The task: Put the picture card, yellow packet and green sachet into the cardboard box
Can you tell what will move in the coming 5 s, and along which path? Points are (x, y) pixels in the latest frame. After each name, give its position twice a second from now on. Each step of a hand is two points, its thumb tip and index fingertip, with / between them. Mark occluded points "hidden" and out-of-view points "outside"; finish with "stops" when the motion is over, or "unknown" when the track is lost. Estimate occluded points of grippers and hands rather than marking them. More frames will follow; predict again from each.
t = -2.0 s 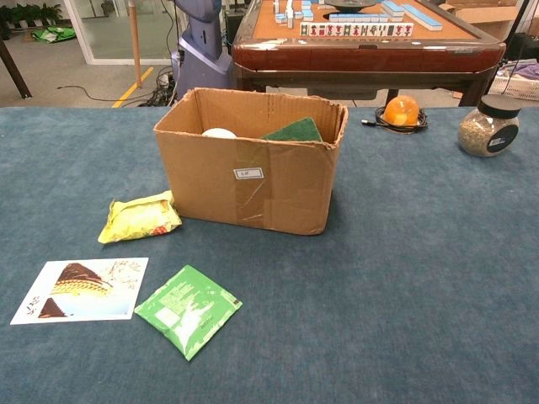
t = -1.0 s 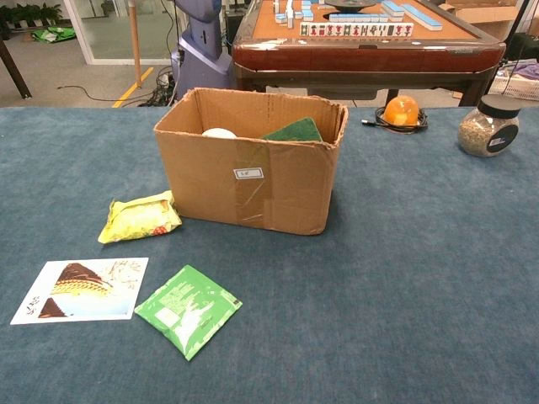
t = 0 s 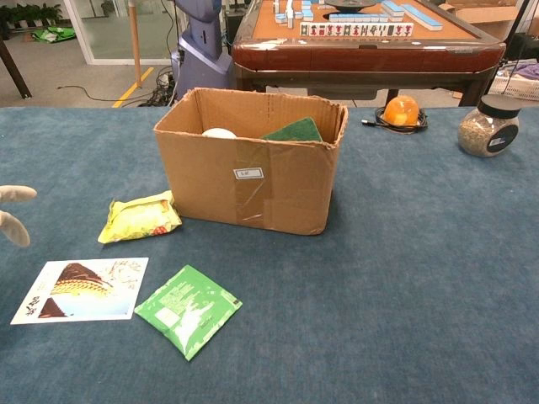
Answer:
picture card: (85, 290) (85, 290) (85, 290) (85, 290) (85, 290) (85, 290) (85, 291) (88, 291) (91, 286) (95, 276) (88, 262)
five-fingered robot hand: (0, 300)/(25, 244) (13, 318)/(46, 266) (21, 326)/(56, 273) (24, 327)/(59, 274) (25, 329)/(59, 279) (28, 329)/(58, 282) (29, 330)/(57, 287) (34, 329)/(60, 293) (42, 315)/(65, 292) (46, 287)/(66, 279) (41, 254)/(61, 253)

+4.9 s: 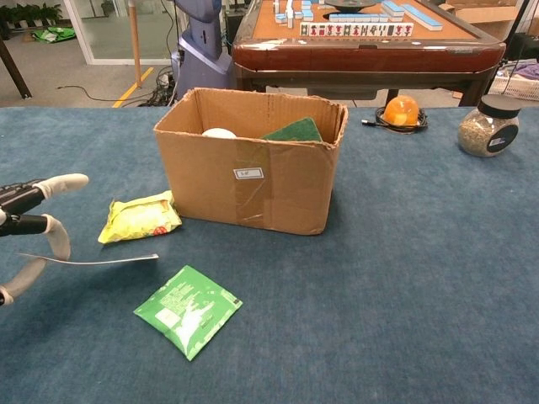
picture card: (91, 262) (74, 261) (45, 255) (50, 183) (97, 109) (149, 67) (196, 69) (225, 92) (235, 118) (239, 128) (239, 128)
five-fingered robot hand: (44, 260)/(64, 258) (32, 230)/(47, 236) (20, 204)/(39, 212) (15, 118)/(36, 132) (65, 42)/(86, 54) (119, 1)/(136, 10) (172, 9)/(186, 21) (200, 30)/(215, 33) (208, 65)/(225, 19) (179, 107)/(198, 57) (108, 134)/(129, 93)

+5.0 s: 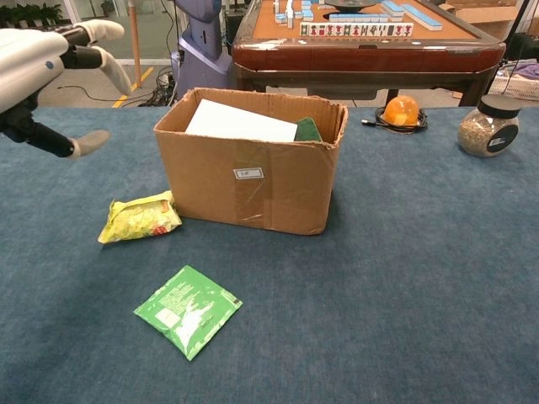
yellow packet: (141, 218) (141, 218) (141, 218) (141, 218) (141, 218) (141, 218) (141, 219) (141, 218) (136, 206) (103, 185) (79, 119)
five-fingered robot hand: (108, 134)/(129, 93) (59, 171)/(79, 109) (57, 207)/(73, 159) (88, 222)/(102, 175) (101, 226)/(114, 181) (109, 232)/(121, 187) (112, 239)/(120, 201) (116, 238)/(115, 211) (109, 215)/(107, 195) (74, 196)/(70, 175) (46, 130)/(41, 106)

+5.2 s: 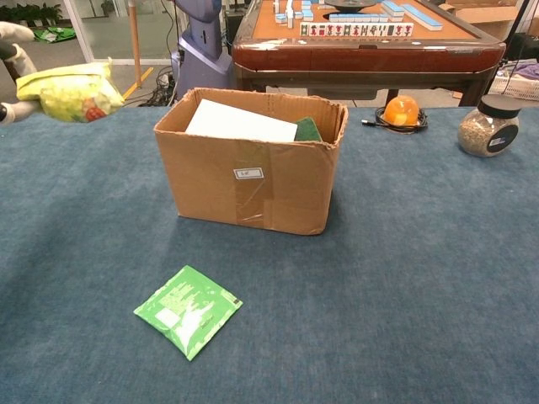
yellow packet: (72, 93) (178, 88) (217, 115) stops
five-fingered robot hand: (37, 104)/(32, 79) (146, 93)/(141, 67) (185, 123)/(191, 55) (127, 152)/(148, 79) (62, 220)/(108, 151) (44, 288)/(119, 217) (69, 323)/(154, 249) (111, 342)/(185, 281) (138, 338)/(202, 283) (145, 335)/(202, 282) (144, 335)/(198, 284)

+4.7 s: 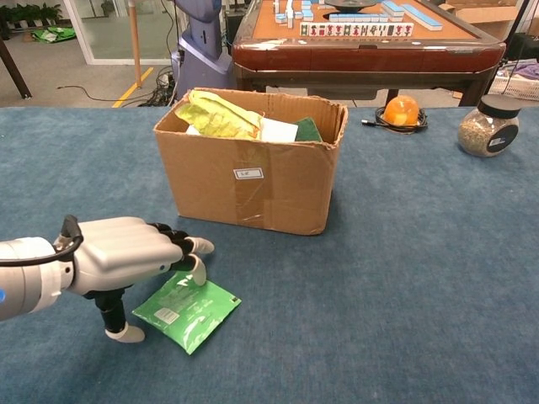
green sachet: (186, 309) (183, 309) (182, 307) (182, 302) (176, 305) (166, 275) (152, 171) (173, 78) (239, 51) (274, 53) (275, 122)
five-fingered robot hand: (143, 336)/(200, 284) (144, 335)/(196, 284) (152, 324)/(196, 288) (158, 306)/(183, 286) (157, 293)/(173, 283) (144, 255)/(160, 247) (124, 151)/(143, 143) (141, 57)/(159, 50) (206, 31)/(224, 27) (246, 35)/(262, 30) (248, 94)/(266, 26)

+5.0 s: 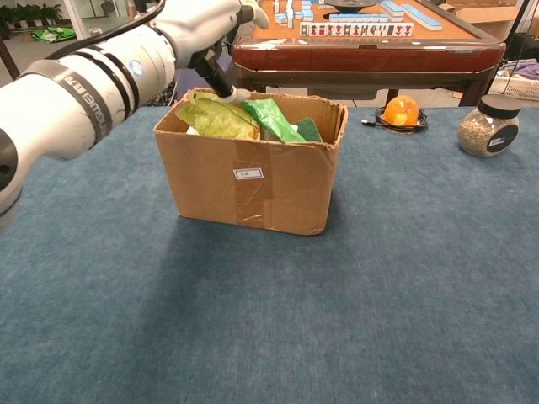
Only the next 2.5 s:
five-fingered robot hand: (248, 94)/(266, 26) (178, 91)/(200, 8) (51, 119)/(83, 42) outside outside outside

